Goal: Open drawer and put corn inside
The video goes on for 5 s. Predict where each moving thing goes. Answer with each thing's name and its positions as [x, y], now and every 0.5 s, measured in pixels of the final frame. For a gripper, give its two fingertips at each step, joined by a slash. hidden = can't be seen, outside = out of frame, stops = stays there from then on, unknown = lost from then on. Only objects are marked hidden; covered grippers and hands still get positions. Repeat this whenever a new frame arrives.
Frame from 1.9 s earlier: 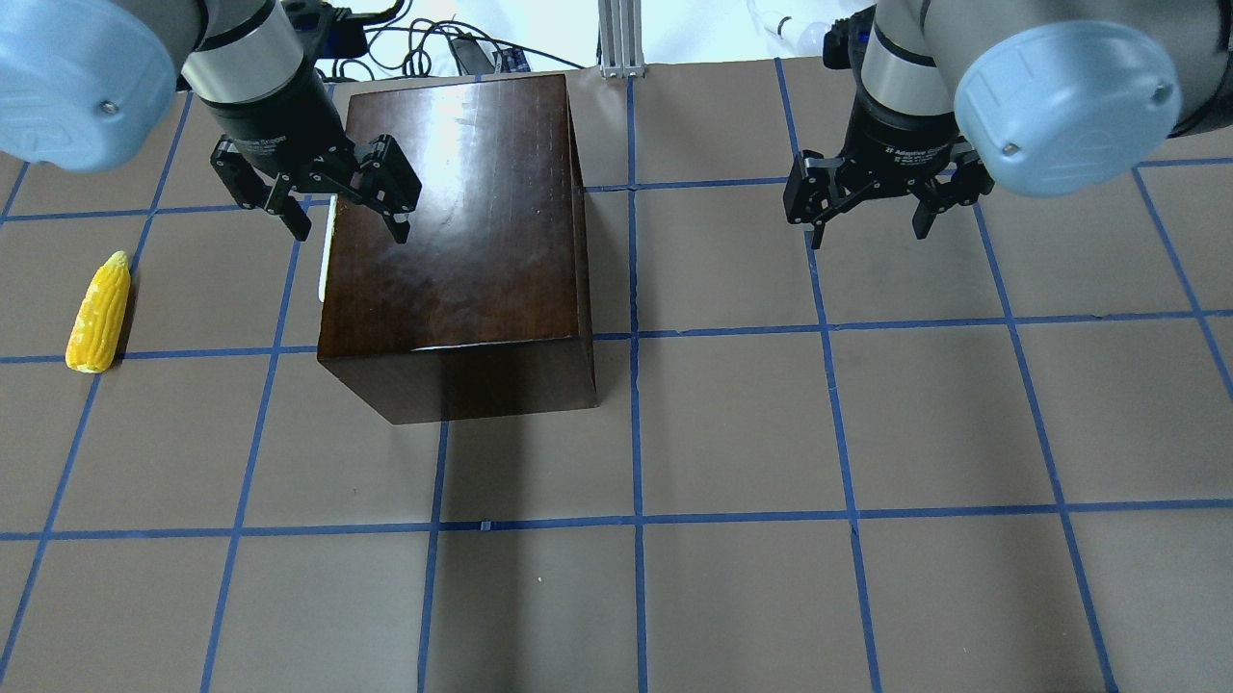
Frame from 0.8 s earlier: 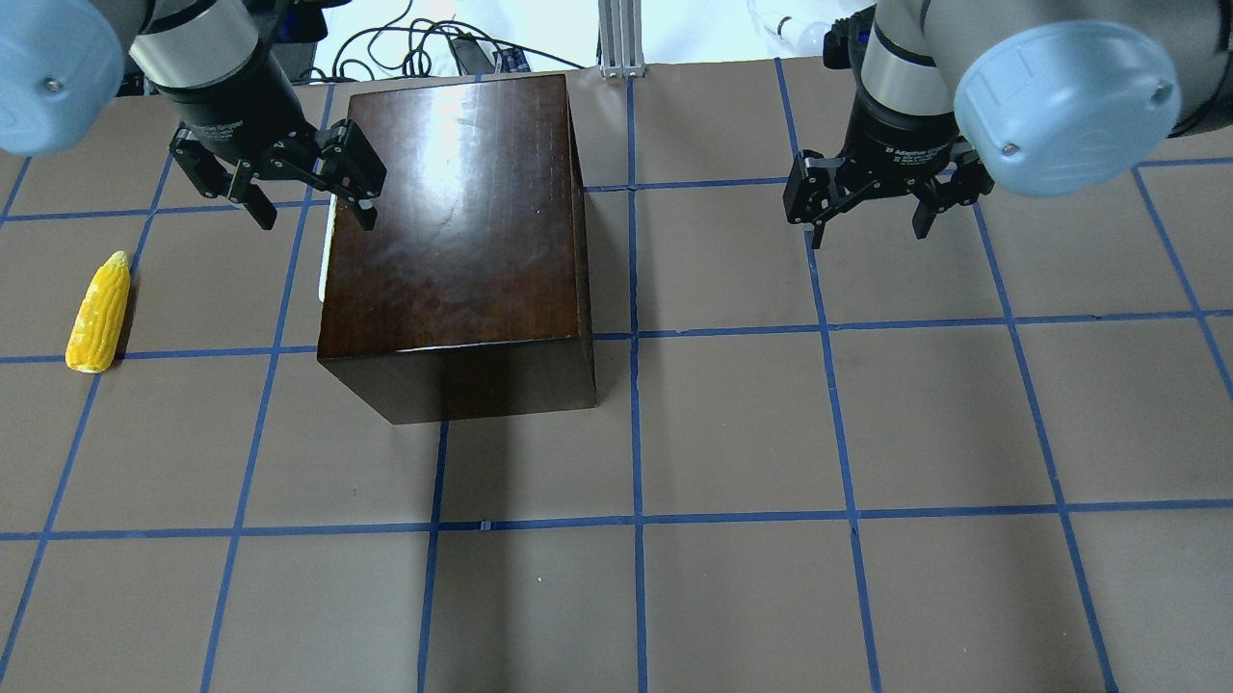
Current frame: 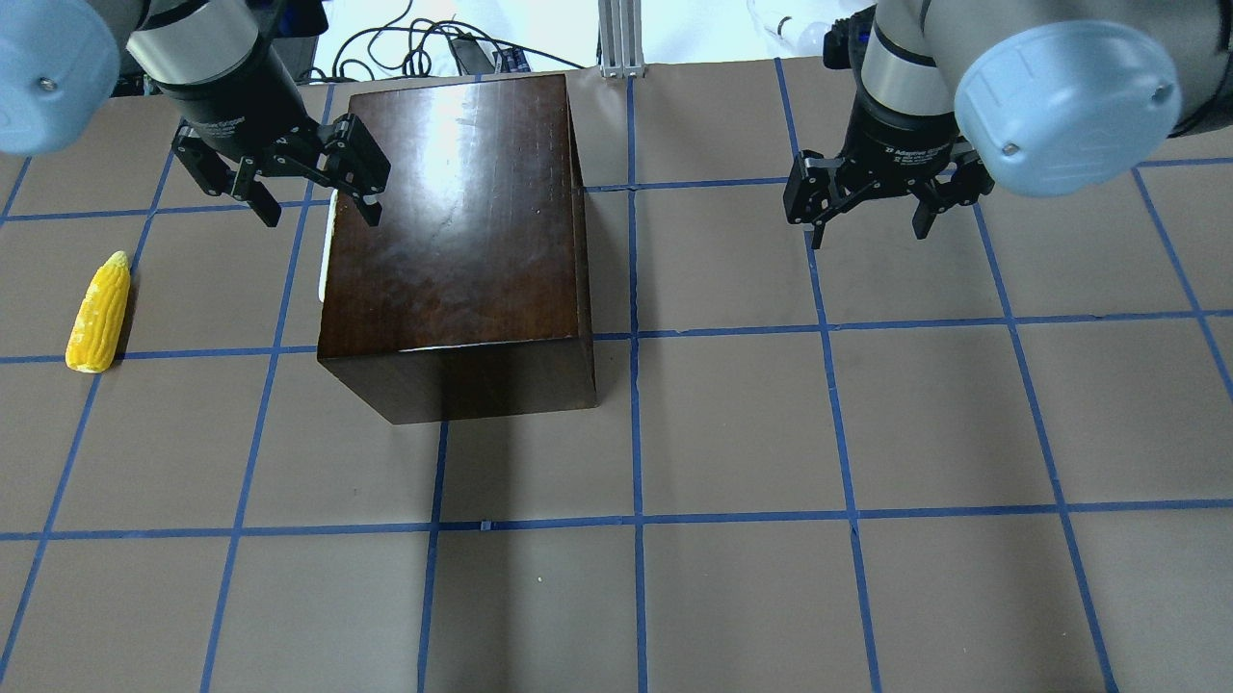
robot's left gripper: [282, 220]/[374, 218] [284, 219]/[375, 217] [264, 203]/[354, 202] [174, 196]/[254, 186] [181, 211]/[247, 195] [233, 227]/[288, 207] [266, 247]/[317, 226] [284, 256]/[332, 235] [291, 263]/[338, 242] [299, 272]/[345, 251] [302, 275]/[348, 255]

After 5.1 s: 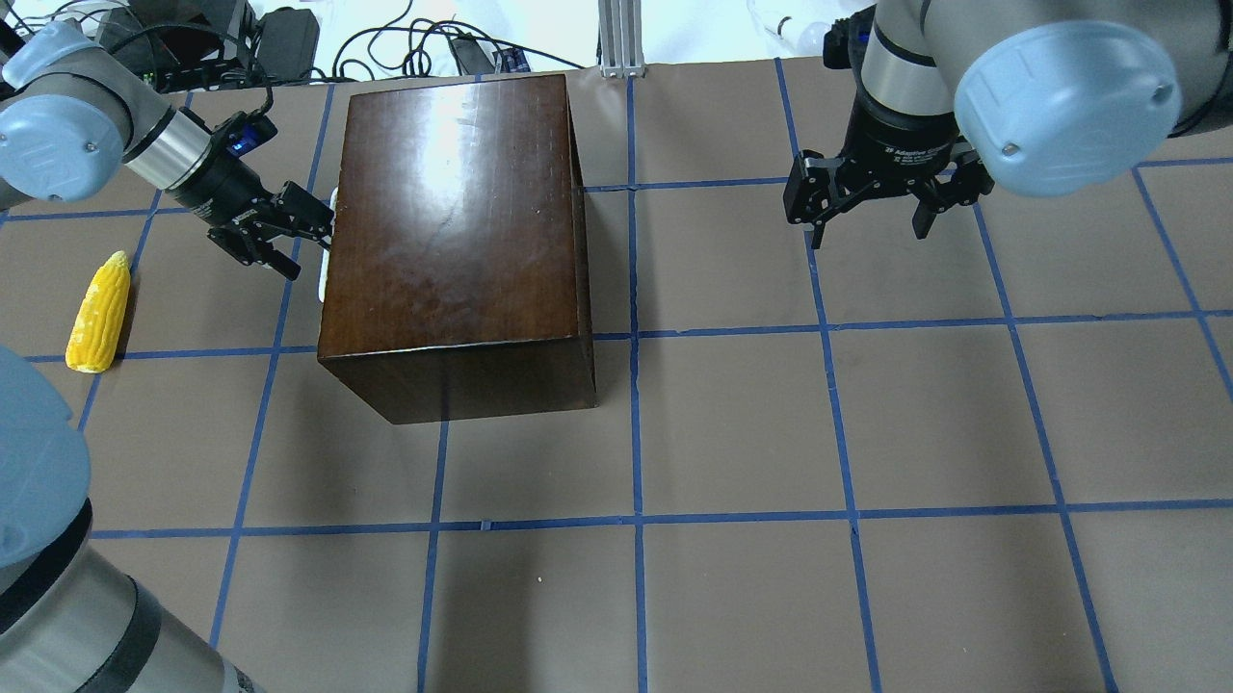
wooden drawer with white handle: [451, 248] [447, 248] [443, 248] [434, 248] [421, 250] [415, 250] [406, 250] [392, 251] [380, 252] [365, 253] [351, 254]
robot's left gripper: [302, 275]/[348, 256] [299, 272]/[344, 255] [291, 270]/[336, 255] [281, 267]/[327, 254] [266, 267]/[314, 254] [262, 267]/[309, 256] [252, 261]/[300, 251] [239, 261]/[286, 252] [225, 259]/[273, 252] [209, 263]/[256, 257] [198, 257]/[246, 253]

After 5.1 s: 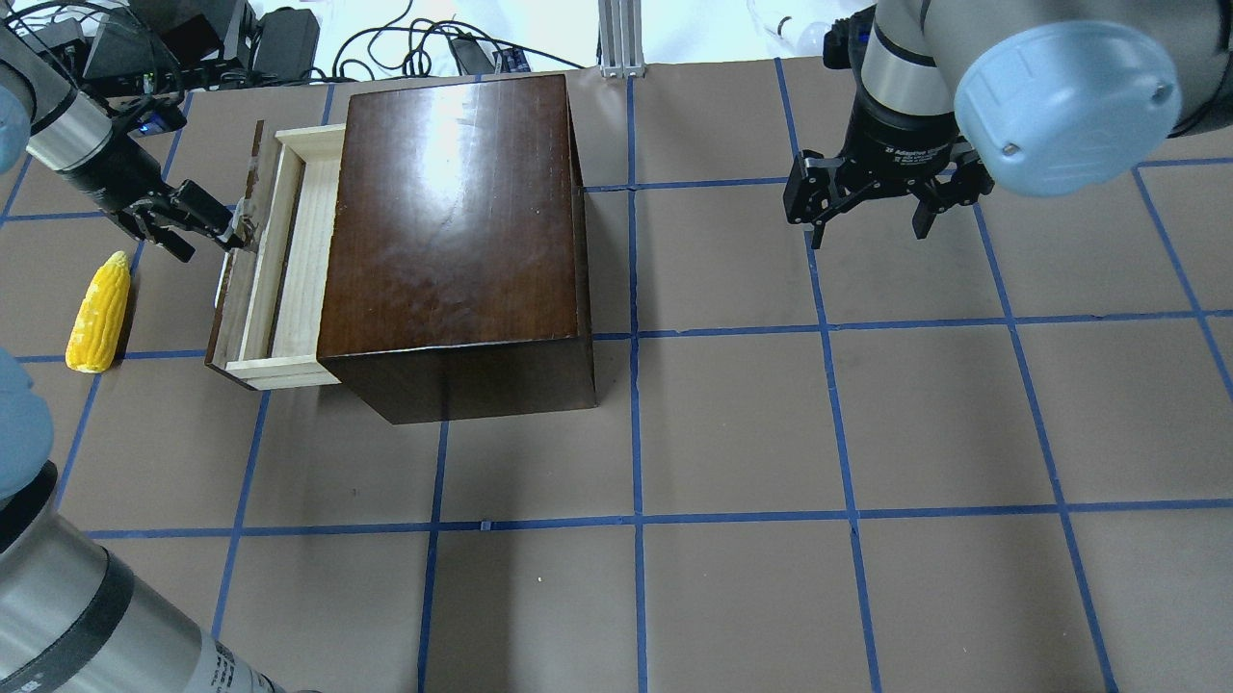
yellow corn cob: [98, 314] [98, 314] [98, 314] [98, 314] [98, 314] [98, 314] [98, 314] [98, 314] [100, 313] [98, 307] [83, 275]
robot's left gripper: [196, 258]/[243, 253] [184, 258]/[230, 255] [175, 262]/[221, 260] [151, 251]/[199, 247] [59, 251]/[116, 249] [34, 278]/[97, 273] [49, 294]/[113, 284] [71, 308]/[132, 298] [82, 315]/[139, 305] [97, 312]/[123, 308] [78, 281]/[106, 277]

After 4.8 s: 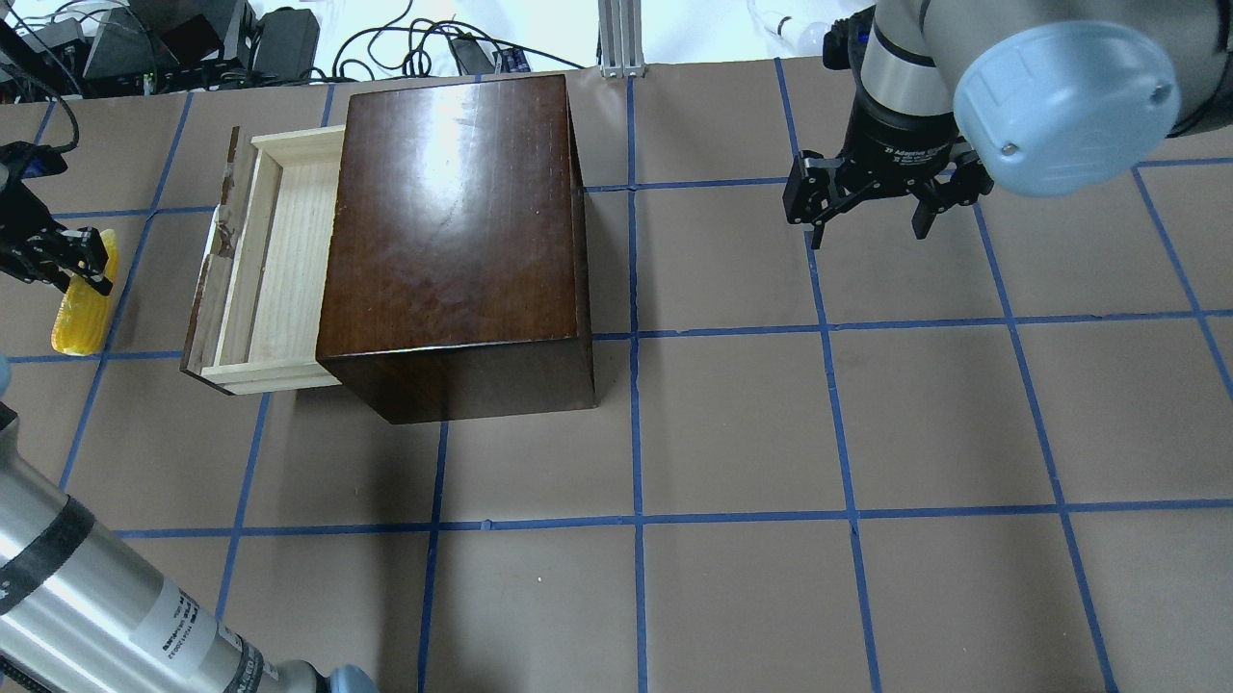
yellow corn cob: [85, 295] [80, 249] [126, 216] [179, 183] [226, 180] [266, 212] [290, 231] stops
robot's left gripper: [83, 297]/[110, 293] [78, 252]/[102, 249] [100, 192]/[118, 190] [157, 163]/[177, 162] [240, 183]/[259, 180] [282, 216]/[299, 211] [293, 233]/[309, 229] [296, 235]/[313, 230] [262, 230]/[324, 212] [232, 197]/[302, 184] [265, 155]/[343, 153]

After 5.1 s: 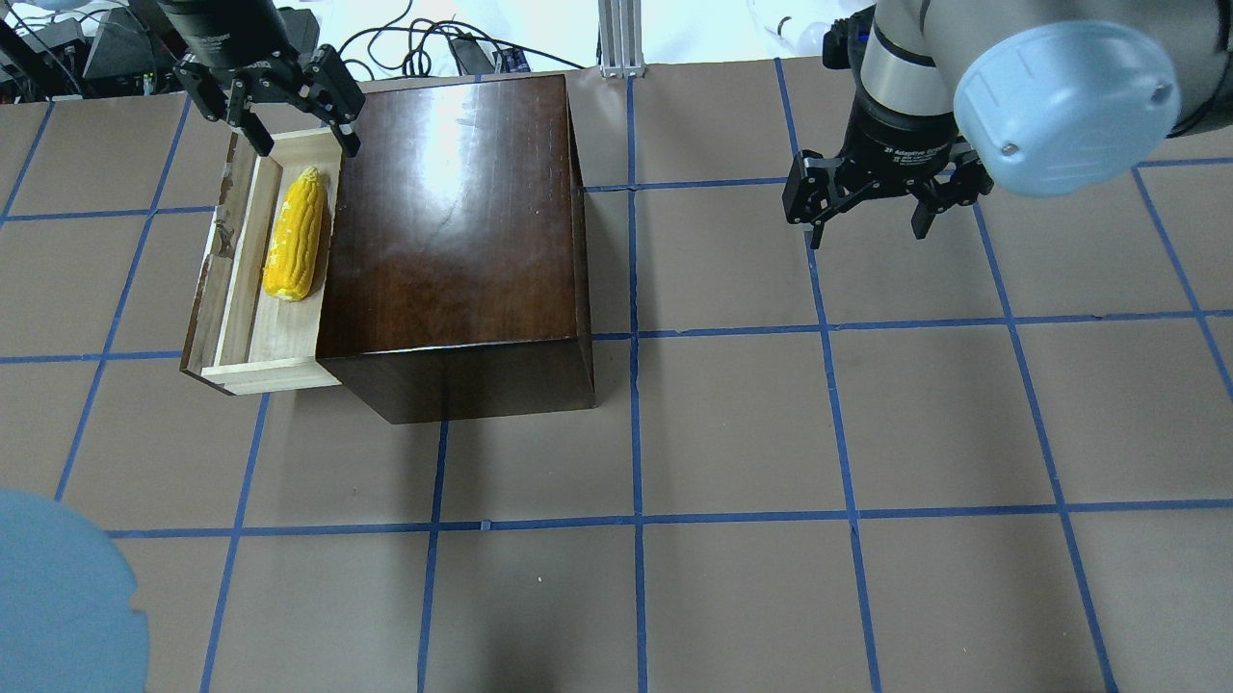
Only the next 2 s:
robot's left gripper: [273, 152]/[352, 152] [335, 173]/[420, 177] [337, 213]/[423, 217] [332, 225]/[417, 228] [326, 220]/[413, 223]

